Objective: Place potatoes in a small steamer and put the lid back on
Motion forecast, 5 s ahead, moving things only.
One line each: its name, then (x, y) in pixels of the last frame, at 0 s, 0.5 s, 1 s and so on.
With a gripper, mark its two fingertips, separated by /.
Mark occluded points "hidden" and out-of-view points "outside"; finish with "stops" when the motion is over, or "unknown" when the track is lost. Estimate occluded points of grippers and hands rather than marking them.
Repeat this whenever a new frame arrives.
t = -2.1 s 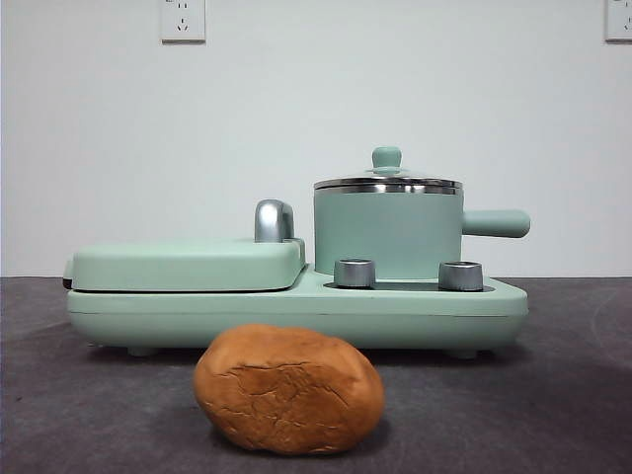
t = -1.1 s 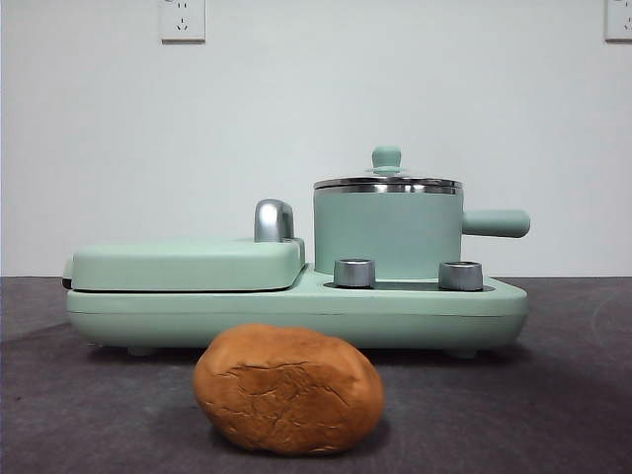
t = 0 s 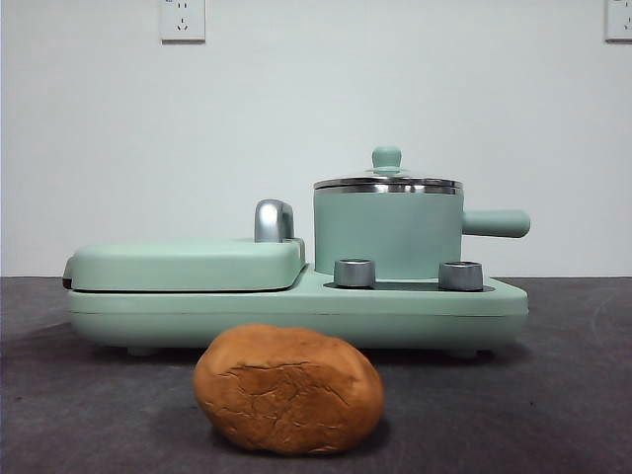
left gripper: outside (56, 37)/(66, 30) (132, 78)/(159, 66) (213, 83)/(253, 70) (304, 98)/(349, 84) (369, 127)/(415, 114) (374, 162)/(423, 157) (375, 167)/(418, 168) (384, 166)/(414, 167) (393, 166)/(411, 165) (397, 164)/(412, 162)
right gripper: outside (616, 54)/(621, 58) (576, 102)/(585, 103) (565, 104)/(593, 104) (563, 97)/(594, 96) stops

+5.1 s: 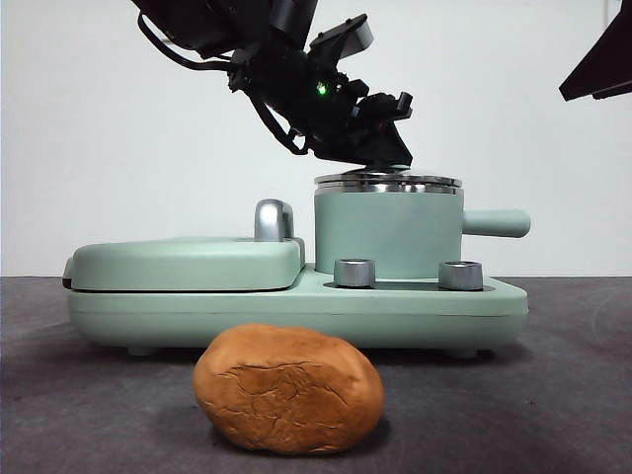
glass lid with green knob: (388, 172) (380, 109) (325, 43) (238, 40) (145, 62) (89, 62) (83, 69) stops
brown potato: (288, 389) (288, 389) (288, 389) (288, 389) (288, 389) (288, 389) (288, 389) (288, 389) (298, 357) (345, 160) (383, 37)
left gripper: (397, 163)/(412, 161) (388, 94)/(403, 88) (363, 34)/(377, 27) outside (161, 34)/(180, 28) (107, 35)/(127, 29) (99, 40)/(118, 35) stops
right gripper: (562, 95)/(594, 95) (562, 95)/(594, 95) (560, 94)/(592, 95) (549, 91)/(580, 93) (495, 111)/(525, 113) (398, 179)/(428, 177) (313, 278)/(347, 262) (274, 344)/(317, 318) (289, 370)/(331, 341) (318, 283)/(355, 265) outside

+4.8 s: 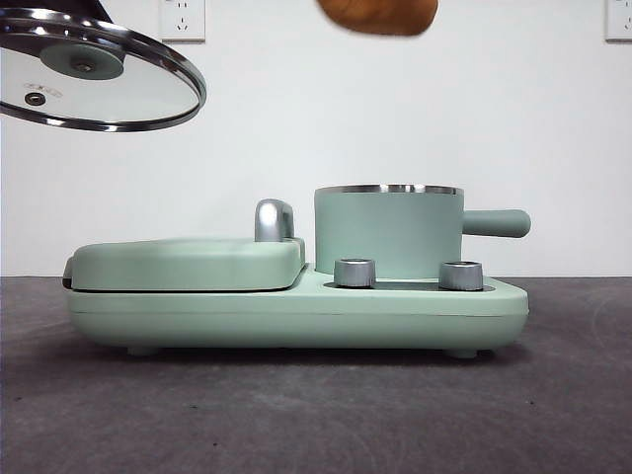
glass lid with green knob: (84, 67) (86, 63) (86, 63) (86, 63) (86, 62) (88, 60) (92, 56) (126, 46) (226, 64) (329, 91) (369, 133)
brown potato: (376, 2) (390, 80) (382, 171) hidden hidden hidden hidden hidden hidden hidden hidden
left gripper: (100, 39)/(120, 33) (103, 35)/(122, 29) (103, 35)/(122, 29) (103, 35)/(122, 29) (103, 34)/(123, 28) (105, 32)/(125, 26) (109, 27)/(129, 21) (147, 15)/(164, 9) (239, 37)/(255, 31) (342, 72)/(357, 67) (377, 119)/(392, 114)
right gripper: outside (376, 75)/(415, 67) (369, 178)/(402, 168) (373, 209)/(398, 201) (375, 189)/(404, 183) (375, 133)/(415, 134) (484, 5)/(528, 16) (569, 19)/(616, 33) (625, 19)/(630, 33) outside outside

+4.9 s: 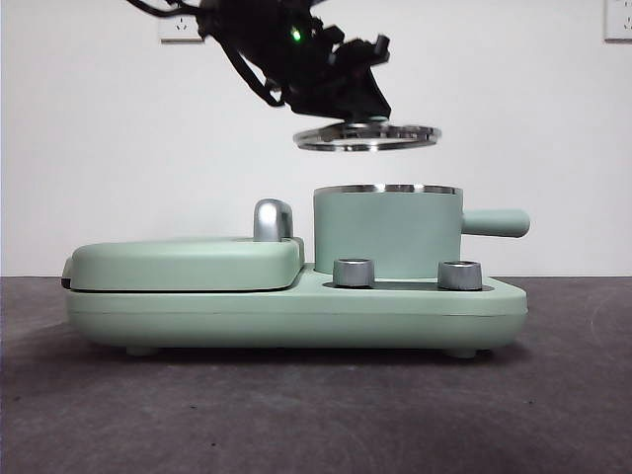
glass lid with green knob: (367, 131) (377, 146) (381, 166) (385, 165) (386, 167) (389, 172) stops
left gripper: (376, 118)/(391, 113) (386, 133)/(401, 128) (390, 153)/(405, 149) (394, 153)/(409, 149) (394, 155)/(409, 151) (397, 163)/(412, 159) (397, 167)/(412, 163) (396, 169)/(411, 165) (380, 169)/(418, 167) (328, 91)/(376, 71) (191, 71)/(242, 40)

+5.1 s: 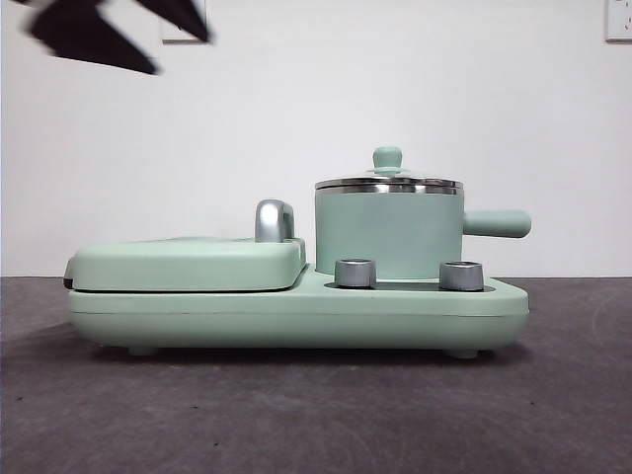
left gripper: (158, 72)/(210, 39) (39, 100)/(102, 56) (50, 83)/(60, 73) (49, 84)/(56, 76) outside outside outside outside outside outside outside

